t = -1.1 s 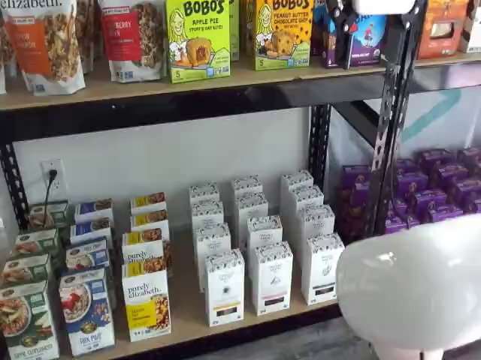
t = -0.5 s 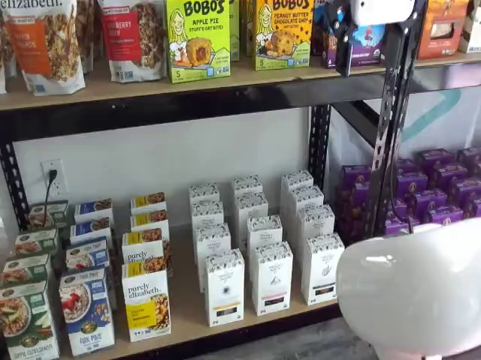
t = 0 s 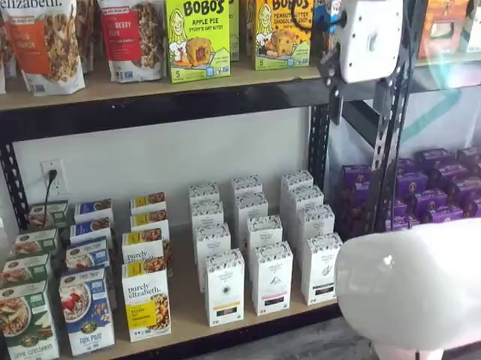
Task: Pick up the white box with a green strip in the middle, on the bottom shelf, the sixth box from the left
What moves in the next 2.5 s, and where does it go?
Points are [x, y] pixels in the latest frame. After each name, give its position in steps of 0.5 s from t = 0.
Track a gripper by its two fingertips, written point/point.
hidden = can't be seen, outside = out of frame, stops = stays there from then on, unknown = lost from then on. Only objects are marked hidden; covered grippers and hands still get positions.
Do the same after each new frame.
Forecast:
gripper: [336, 119]/[377, 111] [324, 175]/[361, 168] [319, 217]/[354, 208] [313, 241]/[345, 232] [310, 250]/[340, 242] [304, 255]/[332, 247]

